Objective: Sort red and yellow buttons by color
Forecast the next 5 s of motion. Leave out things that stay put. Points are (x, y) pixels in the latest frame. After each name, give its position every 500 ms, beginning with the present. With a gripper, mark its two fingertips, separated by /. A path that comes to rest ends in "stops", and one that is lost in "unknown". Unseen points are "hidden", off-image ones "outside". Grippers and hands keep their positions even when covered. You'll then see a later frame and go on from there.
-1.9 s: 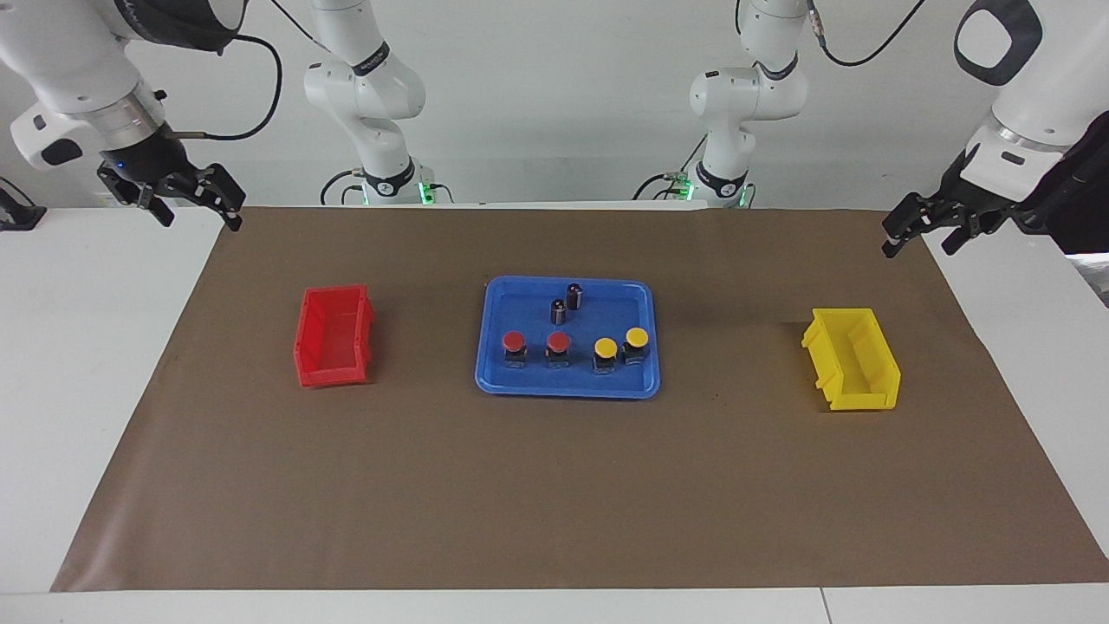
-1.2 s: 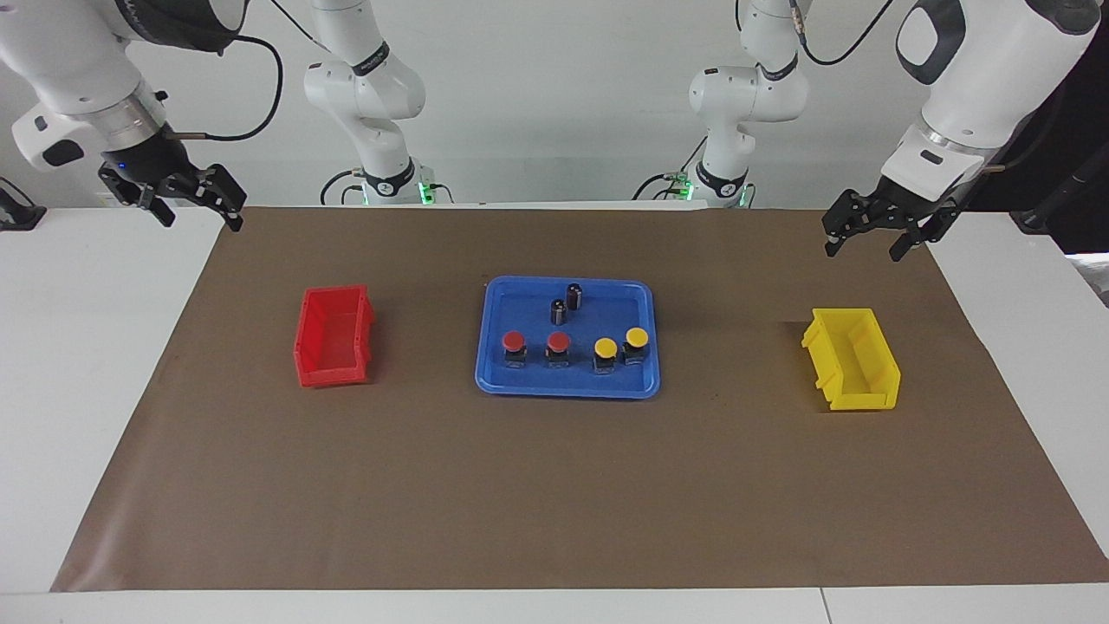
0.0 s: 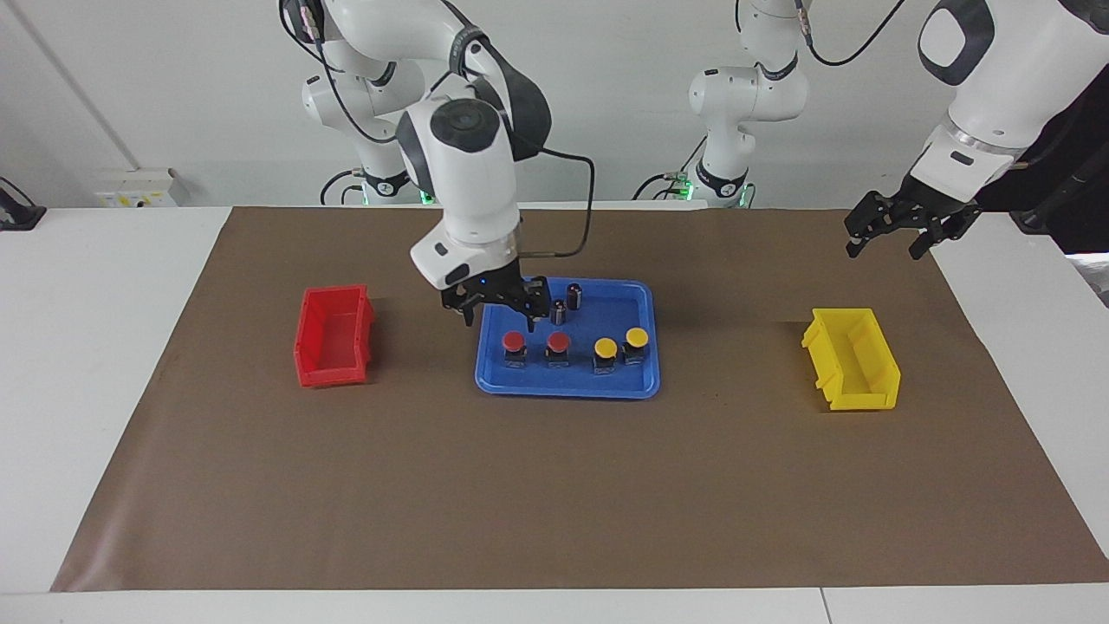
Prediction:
red button: (515, 348) (515, 348) (515, 348) (515, 348) (515, 348) (460, 331) (373, 316) (332, 309) (332, 313) stops
robot's left gripper: (856, 253)/(915, 254) (856, 253)/(914, 254) (854, 253)/(913, 254) (853, 253)/(912, 254) (853, 253)/(912, 254) (801, 288)/(855, 285) (661, 334)/(700, 328) (621, 336)/(658, 331) (623, 336)/(658, 331) (622, 338)/(656, 334) (625, 338)/(645, 336)
robot's right gripper: (472, 323)/(529, 329) (497, 349)/(545, 353) (493, 340)/(533, 343) (496, 344)/(530, 346) (504, 346)/(525, 347) (418, 313)/(443, 313) (310, 299)/(333, 298) (320, 306)/(342, 305) (317, 310)/(338, 309) (325, 314)/(346, 313) (320, 314)/(349, 313)

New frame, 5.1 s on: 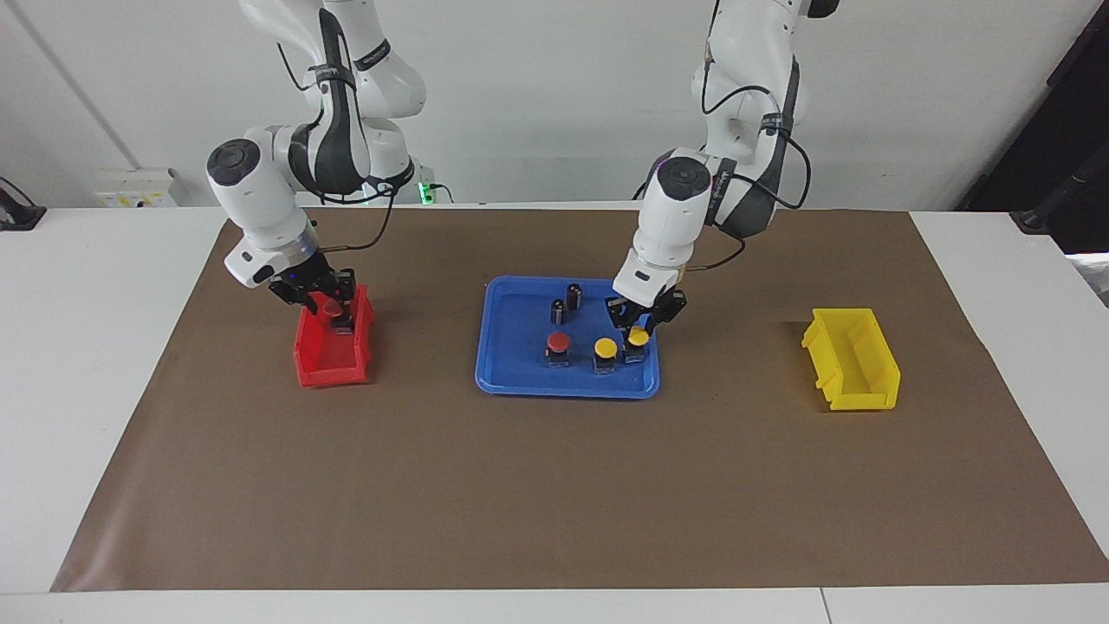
red button: (558, 348) (558, 348) (558, 348) (558, 348) (558, 348) (558, 348) (558, 348) (508, 340) (422, 325) (334, 336) (328, 340)
yellow button: (636, 345) (736, 327) (869, 329) (873, 335) (854, 342) stops
robot's left gripper: (625, 337)/(645, 335) (719, 314)/(740, 311) (867, 320)/(888, 317) (868, 327)/(888, 326) (845, 334)/(865, 334) (863, 321)/(908, 322) (879, 258)/(939, 263) (877, 255)/(937, 259) (733, 318)/(787, 316) (591, 359)/(638, 357) (590, 364)/(632, 360)
robot's right gripper: (317, 313)/(346, 311) (300, 297)/(336, 293) (473, 305)/(514, 307) (544, 345)/(581, 347) (539, 354)/(574, 357) (541, 352)/(575, 354) (542, 350)/(573, 351) (547, 351)/(568, 352) (416, 326)/(441, 327) (304, 338)/(328, 336) (317, 340)/(339, 339)

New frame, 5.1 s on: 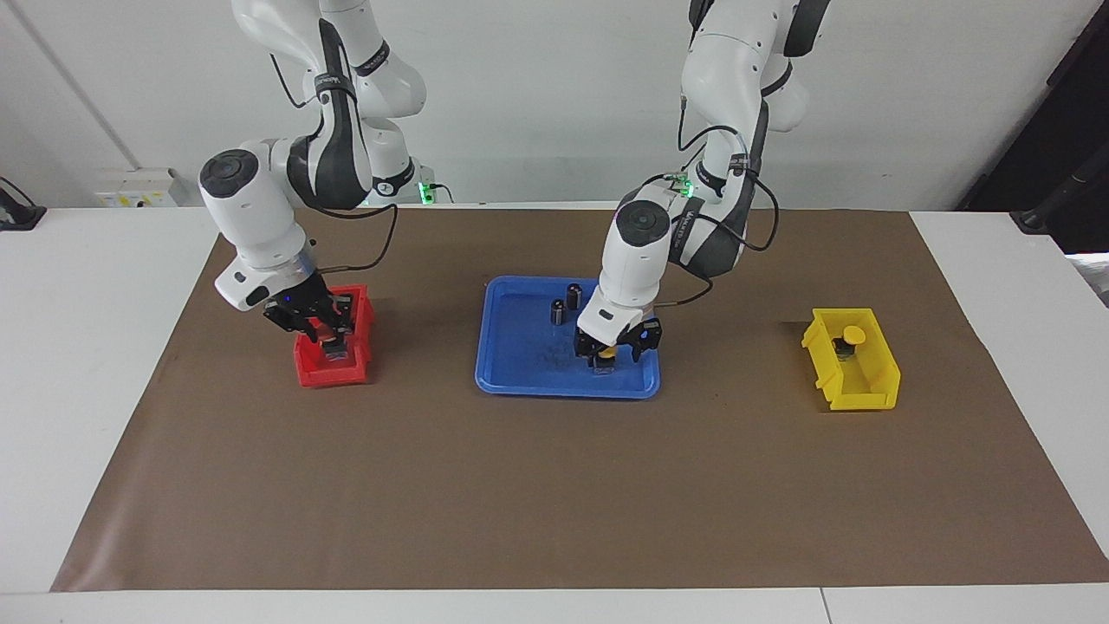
yellow button: (605, 355) (608, 358) (645, 356) (765, 348) (885, 355) (890, 360) (871, 368) (860, 375) stops
robot's left gripper: (590, 364)/(632, 359) (590, 358)/(615, 355) (610, 358)/(630, 355) (767, 348)/(788, 344) (899, 349)/(920, 346) (884, 360)/(905, 360) (862, 367)/(881, 367) (851, 375)/(871, 375) (847, 376)/(870, 376) (854, 375)/(880, 375) (881, 347)/(921, 347)
robot's right gripper: (316, 341)/(339, 339) (317, 344)/(339, 342) (315, 345)/(345, 342) (292, 329)/(336, 325) (247, 267)/(308, 261) (186, 208)/(251, 206) stops

